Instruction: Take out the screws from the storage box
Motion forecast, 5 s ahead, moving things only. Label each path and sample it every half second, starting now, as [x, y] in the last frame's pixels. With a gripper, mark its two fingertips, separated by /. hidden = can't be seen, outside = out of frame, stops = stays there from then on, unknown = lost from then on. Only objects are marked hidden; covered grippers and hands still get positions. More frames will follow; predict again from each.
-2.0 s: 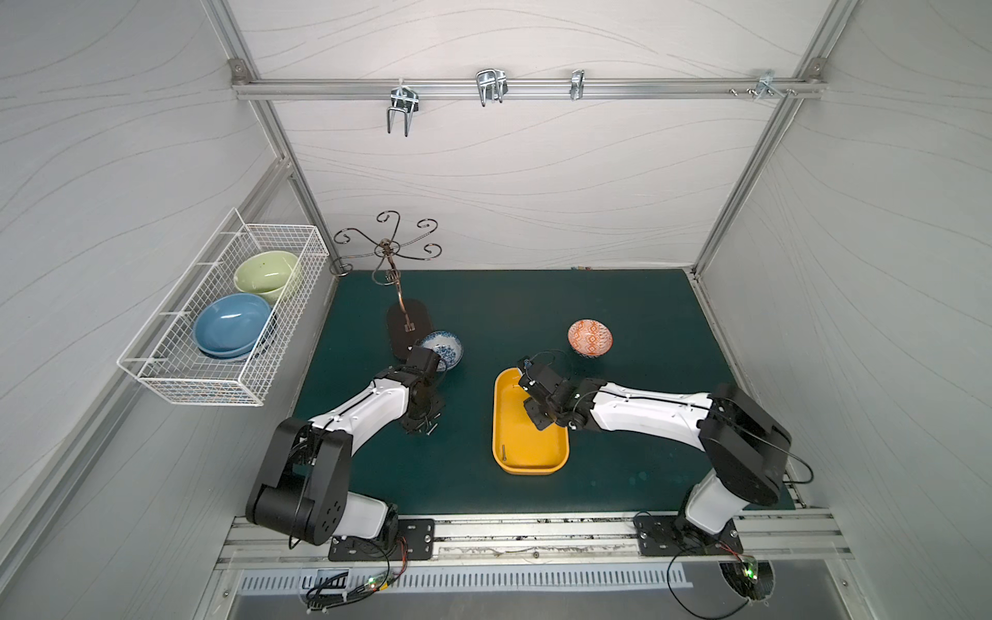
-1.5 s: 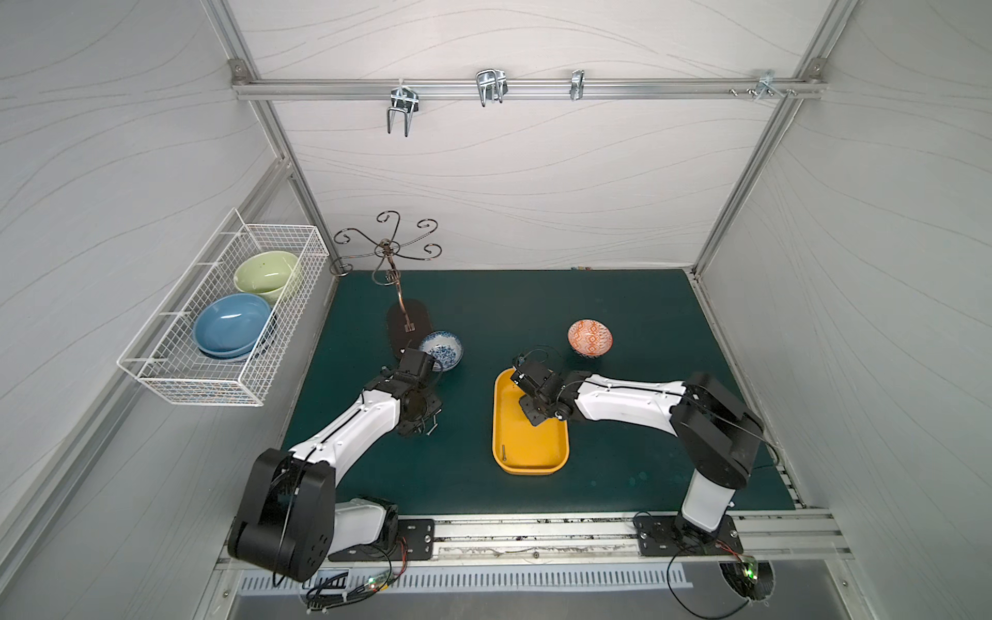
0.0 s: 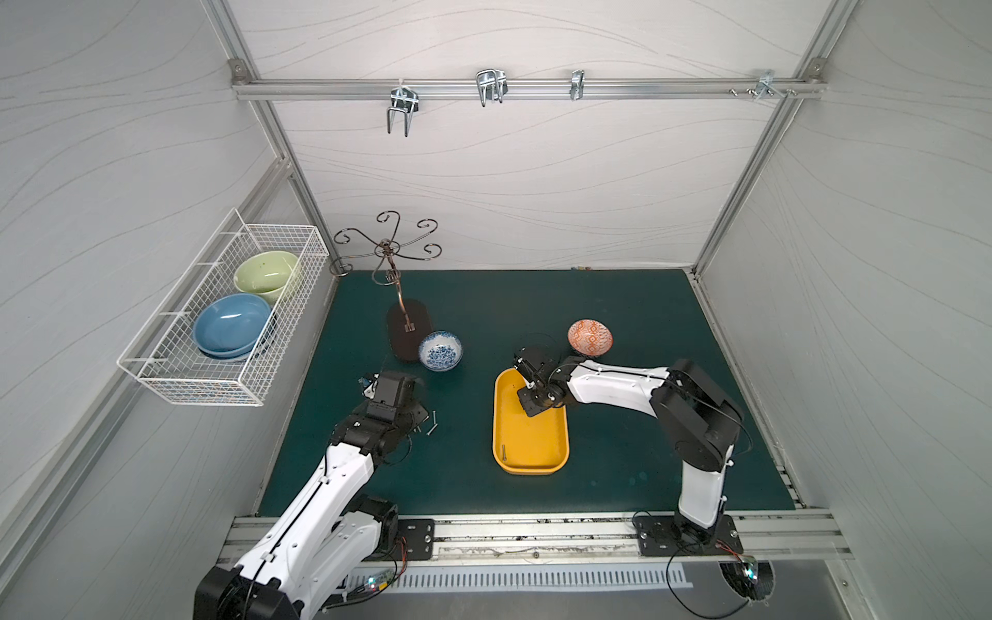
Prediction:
robot's left gripper: [405, 416]/[417, 405] [399, 424]/[424, 403] [392, 433]/[415, 411] [393, 432]/[417, 410] [392, 432]/[416, 410] [393, 432]/[417, 410] [393, 432]/[417, 410] [393, 432]/[417, 411] [394, 432]/[419, 410] [396, 432]/[420, 410] [407, 426]/[431, 408]
robot's right gripper: [532, 402]/[534, 401] [529, 399]/[530, 398] [533, 402]/[533, 402] [521, 404]/[535, 396] [508, 402]/[523, 395] [507, 398]/[523, 391] [506, 398]/[523, 390] [504, 396]/[508, 393] [505, 397]/[507, 395] [515, 402]/[516, 401] [527, 401]/[529, 400]

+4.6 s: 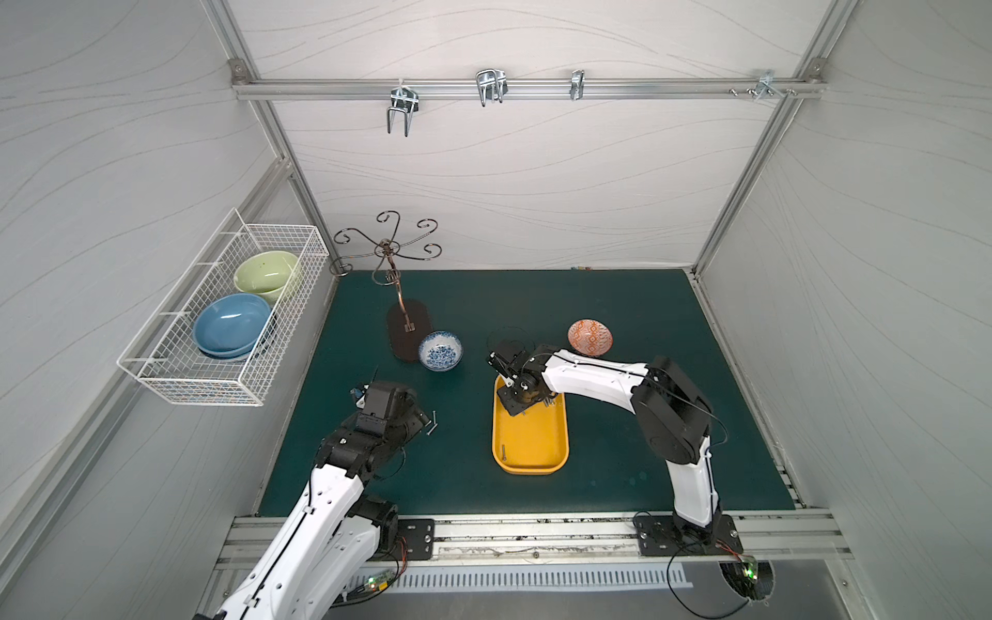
robot's left gripper: [396, 432]/[420, 410] [413, 424]/[439, 408] [455, 411]/[484, 403] [490, 404]/[519, 400] [520, 403]/[548, 400] [528, 404]/[551, 401] [522, 397]/[542, 395] [522, 394]/[541, 391] [527, 394]/[545, 392] [527, 399]/[538, 399] [533, 398]/[533, 398]
robot's right gripper: [516, 403]/[518, 402] [530, 401]/[532, 400] [569, 389]/[571, 388] [599, 388]/[601, 388] [595, 388]/[597, 388] [598, 386]/[600, 386] [595, 389]/[602, 389] stops

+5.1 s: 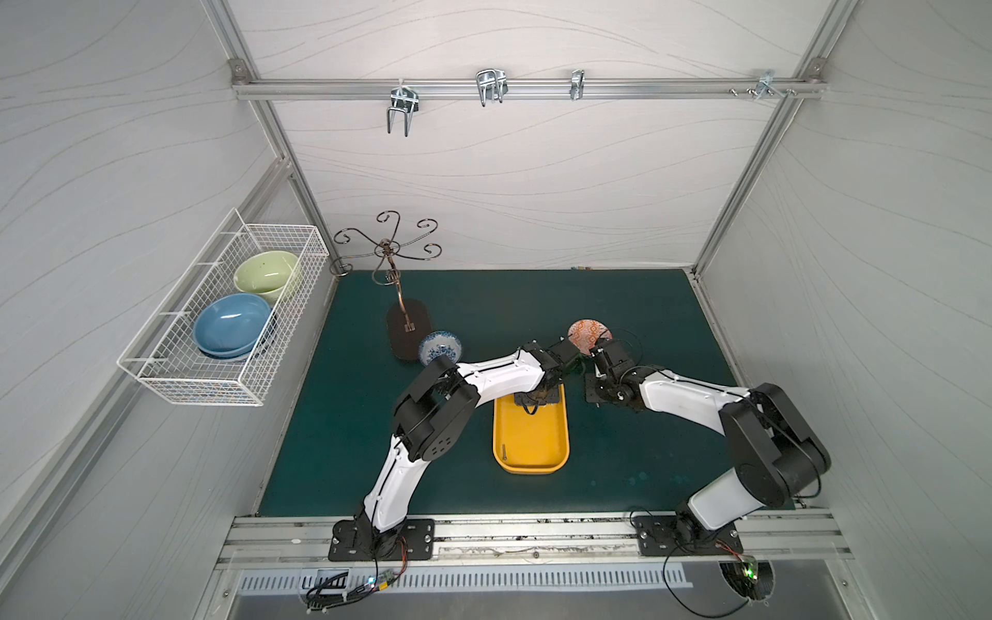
robot's left gripper: [533, 398]/[533, 398] [523, 402]/[524, 402] [516, 390]/[517, 390] [483, 396]/[484, 396] [442, 413]/[443, 413] [423, 421]/[424, 420] [425, 422]/[425, 422] [426, 420]/[426, 419] [426, 420]/[426, 419] [422, 421]/[431, 415] [417, 417]/[435, 405]
robot's right gripper: [589, 388]/[598, 388] [584, 371]/[596, 370] [573, 380]/[586, 377] [555, 393]/[568, 387] [529, 400]/[541, 394] [512, 398]/[524, 392] stops

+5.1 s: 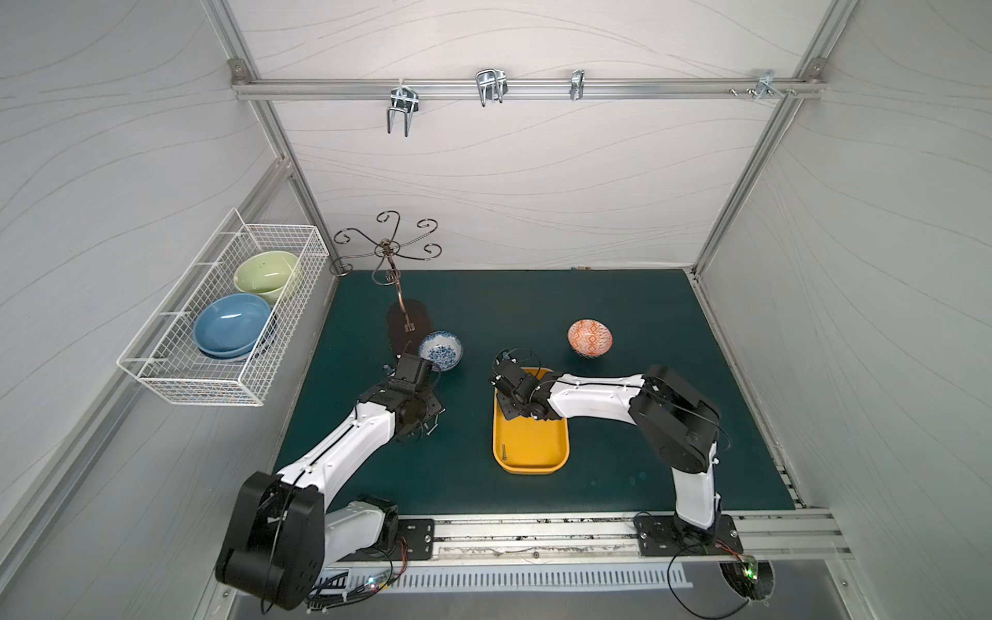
small metal screw: hidden hidden [515, 422] [527, 450] [548, 456] stops
small metal screw: hidden hidden [533, 409] [539, 423] [554, 426] stops
robot's left gripper: [415, 416]/[434, 403] [409, 417]/[430, 402] [410, 418]/[431, 403] [411, 418]/[432, 403] [416, 417]/[436, 403] [430, 415]/[451, 404] [467, 399]/[490, 393] [500, 388]/[522, 388] [510, 391]/[530, 394] [519, 385]/[537, 392] [525, 382]/[540, 393]
robot's right gripper: [509, 399]/[519, 394] [507, 403]/[511, 401] [505, 401]/[506, 401] [510, 404]/[511, 404] [518, 401]/[519, 400] [530, 391]/[531, 390] [587, 382]/[587, 382] [606, 392]/[607, 392] [602, 390]/[603, 390] [603, 392]/[604, 392] [600, 394]/[611, 396]

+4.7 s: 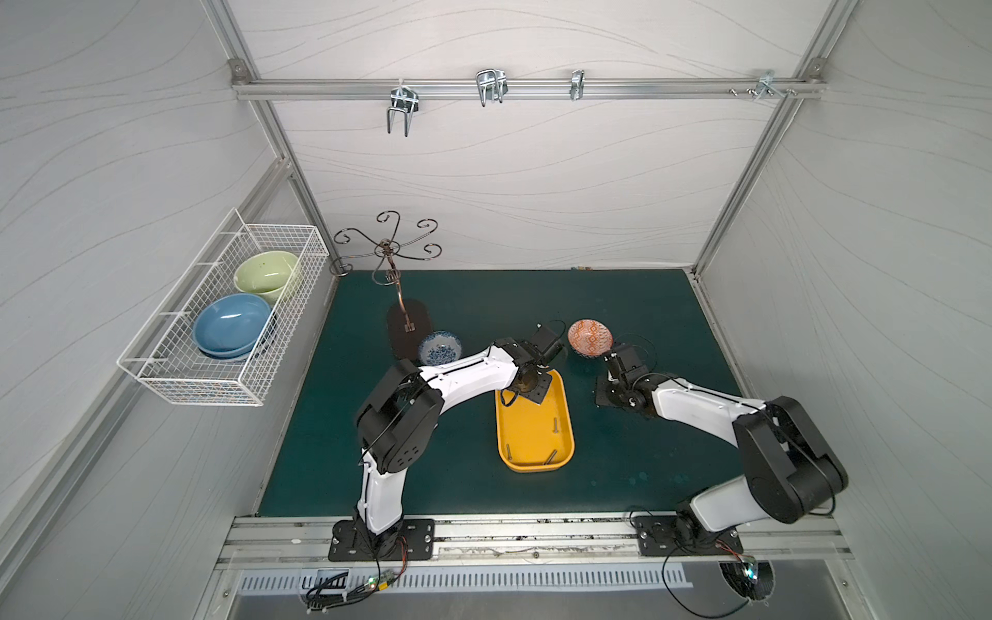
robot's left gripper: [523, 383]/[540, 392] [526, 383]/[540, 393] [526, 378]/[538, 388] [521, 384]/[533, 392] [528, 389]/[530, 390] [531, 389]/[532, 390] [534, 385]/[535, 385] [505, 392]/[505, 392] [453, 405]/[453, 404] [453, 411]/[454, 411] [448, 416]/[449, 416]
robot's right gripper: [601, 392]/[606, 392] [600, 394]/[611, 395] [597, 393]/[608, 394] [596, 393]/[606, 394] [595, 395]/[605, 396] [593, 394]/[603, 395] [587, 391]/[601, 390] [579, 391]/[591, 387] [561, 394]/[572, 387] [535, 397]/[546, 389] [531, 391]/[541, 384]

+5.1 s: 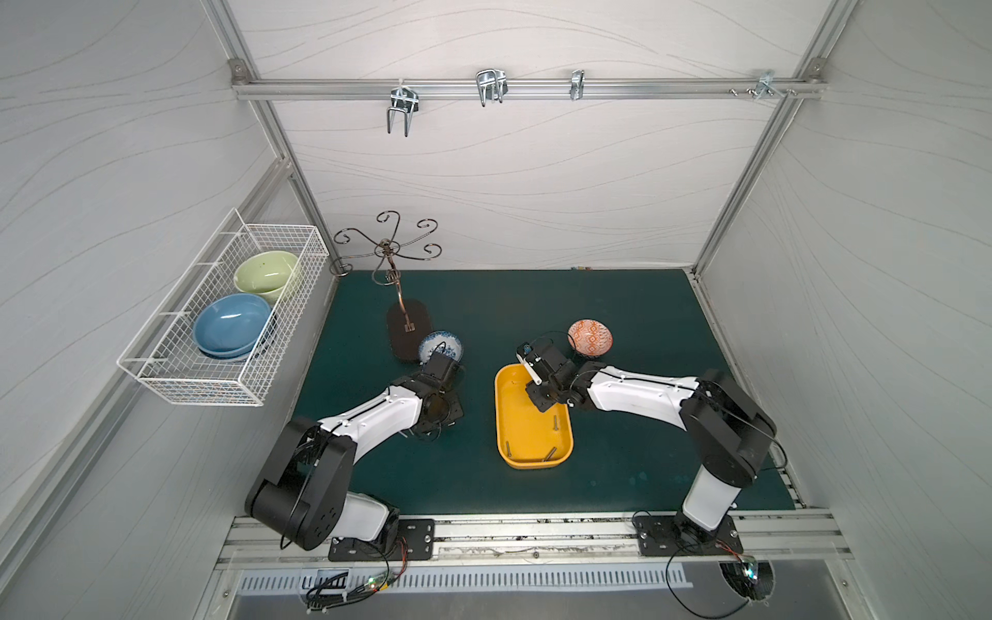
robot's left gripper: [448, 415]/[448, 415] [444, 414]/[446, 413] [442, 412]/[447, 410] [442, 411]/[446, 409] [439, 410]/[450, 406] [437, 408]/[452, 401] [434, 409]/[451, 401] [448, 412]/[466, 408] [471, 405]/[489, 405] [490, 404]/[507, 406] [497, 404]/[514, 406]
robot's right gripper: [533, 391]/[542, 384] [527, 390]/[538, 381] [525, 388]/[535, 379] [525, 387]/[534, 380] [527, 387]/[528, 387] [528, 389]/[528, 389] [532, 387]/[532, 387] [561, 385]/[561, 385] [599, 394]/[599, 394] [615, 397]/[615, 397] [613, 400]/[613, 400]

